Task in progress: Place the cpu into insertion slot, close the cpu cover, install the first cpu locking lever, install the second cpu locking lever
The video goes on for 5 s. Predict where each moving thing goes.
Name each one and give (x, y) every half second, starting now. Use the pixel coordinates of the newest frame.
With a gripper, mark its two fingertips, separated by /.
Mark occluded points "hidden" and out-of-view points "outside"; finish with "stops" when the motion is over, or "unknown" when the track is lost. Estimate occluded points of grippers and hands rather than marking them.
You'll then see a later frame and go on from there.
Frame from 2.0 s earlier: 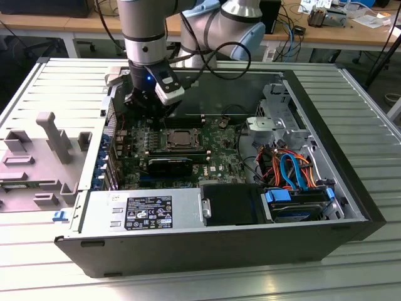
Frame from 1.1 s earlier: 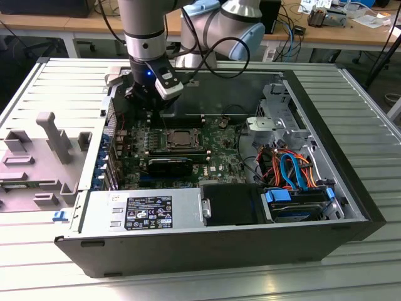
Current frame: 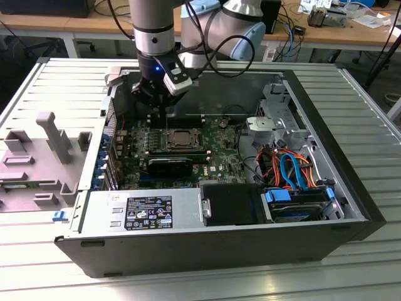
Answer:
first metal CPU locking lever: (167, 119) (172, 120) (174, 120) (174, 120) (174, 120) (175, 120) (176, 121) (178, 123) (179, 124) stops
gripper: (164, 118)/(164, 118) (166, 118)/(166, 118) (166, 118)/(166, 118) (166, 120)/(166, 120) (166, 121)/(166, 121) (168, 122)/(168, 122) (171, 122)/(171, 122) (174, 122)/(174, 122) (175, 123)/(175, 123) (177, 124)/(177, 124) (178, 124)/(178, 124)

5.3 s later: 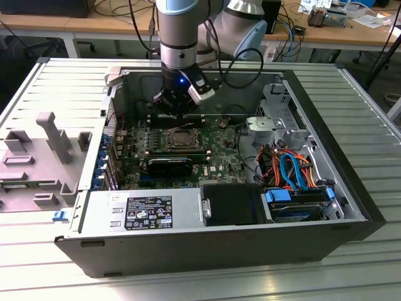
gripper: (179, 125)/(179, 125) (181, 125)/(181, 125) (182, 125)/(182, 125) (187, 125)/(187, 125) (188, 125)/(188, 125) (187, 120)/(187, 120) (184, 119)/(183, 119) (177, 118)/(177, 118) (174, 120)/(173, 120) stops

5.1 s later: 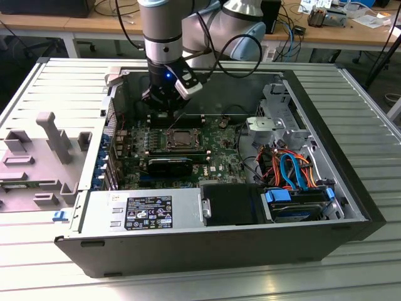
first metal CPU locking lever: (176, 121) (177, 122) (179, 123) (180, 126) (181, 127) stops
gripper: (171, 122)/(171, 122) (172, 123)/(171, 123) (174, 125)/(174, 125) (176, 126)/(176, 126) (179, 127)/(178, 127) (182, 128)/(181, 128) (183, 128)/(183, 128) (186, 128)/(185, 128) (188, 129)/(187, 129) (188, 127)/(187, 127) (188, 124)/(188, 124)

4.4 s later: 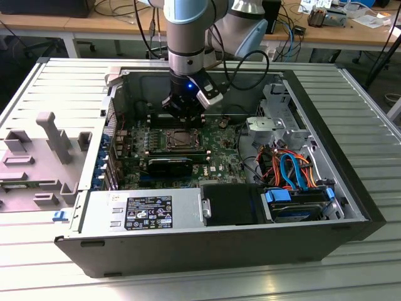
gripper: (188, 127)/(187, 127) (188, 124)/(188, 124) (188, 126)/(188, 126) (188, 128)/(188, 128) (188, 129)/(188, 129) (188, 132)/(188, 132) (188, 133)/(188, 133) (189, 136)/(189, 136) (191, 137)/(191, 137) (191, 133)/(191, 133) (191, 132)/(191, 132)

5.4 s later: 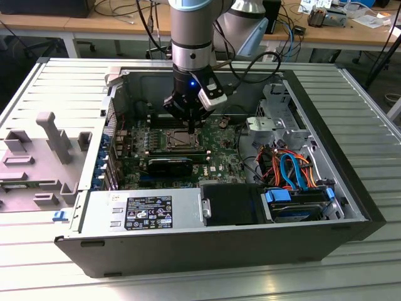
gripper: (191, 132)/(191, 132) (191, 132)/(191, 132) (192, 133)/(192, 133) (194, 137)/(194, 137) (196, 141)/(195, 141) (196, 143)/(196, 143) (196, 146)/(196, 147) (196, 148)/(196, 148) (182, 147)/(182, 147) (176, 147)/(176, 147) (171, 148)/(171, 148)

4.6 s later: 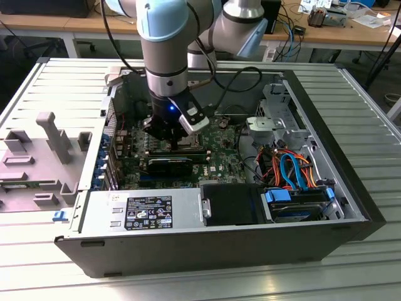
gripper: (175, 148)/(175, 148) (170, 148)/(170, 148) (165, 148)/(165, 148) (164, 148)/(164, 148) (164, 148)/(164, 148) (164, 147)/(164, 147) (164, 143)/(164, 143) (169, 142)/(168, 142) (172, 134)/(172, 134) (176, 131)/(176, 131) (184, 134)/(184, 134)

